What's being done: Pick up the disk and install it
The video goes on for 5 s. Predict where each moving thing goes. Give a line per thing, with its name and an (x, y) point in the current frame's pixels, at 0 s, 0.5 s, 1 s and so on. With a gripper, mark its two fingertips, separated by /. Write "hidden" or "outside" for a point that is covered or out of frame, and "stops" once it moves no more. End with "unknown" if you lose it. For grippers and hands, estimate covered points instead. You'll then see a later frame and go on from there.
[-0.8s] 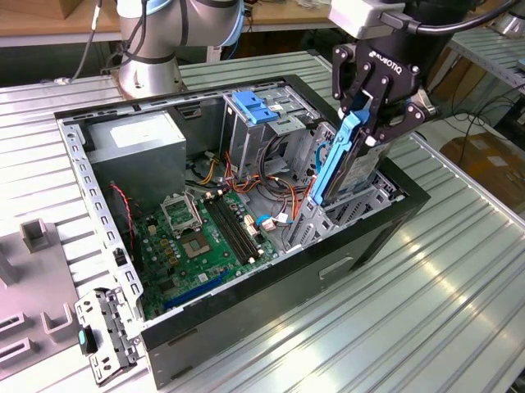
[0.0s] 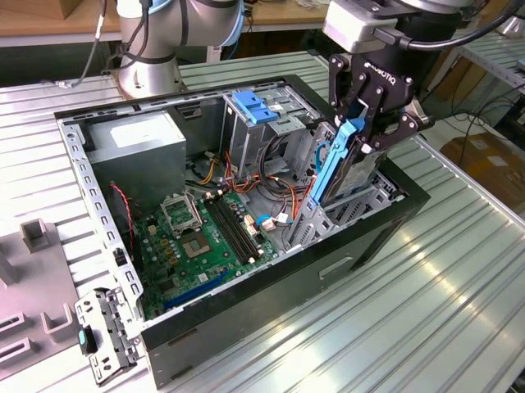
hard disk in blue caddy: (354, 161) (351, 166) (349, 170) (347, 175) (345, 179) (342, 183) (340, 187) (338, 190) (338, 190) (331, 207) (326, 217)
gripper: (342, 144)/(356, 158) (339, 149)/(353, 164) (336, 155)/(350, 169) (335, 158)/(348, 172) (333, 162)/(346, 176) (331, 166)/(343, 180) (329, 169)/(342, 183) (328, 172)/(340, 186) (328, 172)/(340, 186) (327, 171)/(341, 187) (333, 179)/(334, 180)

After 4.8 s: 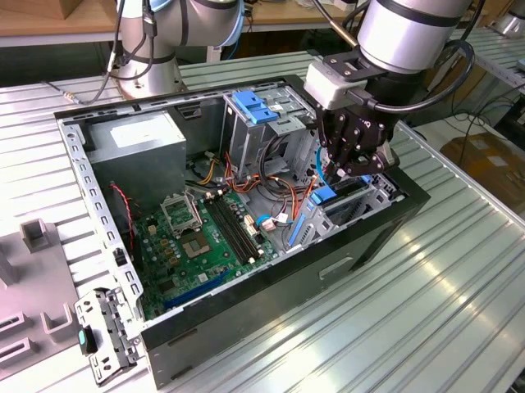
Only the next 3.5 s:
gripper: (332, 177)/(335, 181) (334, 179)/(334, 179) (334, 179)/(334, 180) (334, 179)/(334, 180) (336, 178)/(336, 178) (343, 173)/(344, 174) (345, 168)/(345, 168) (347, 166)/(347, 166)

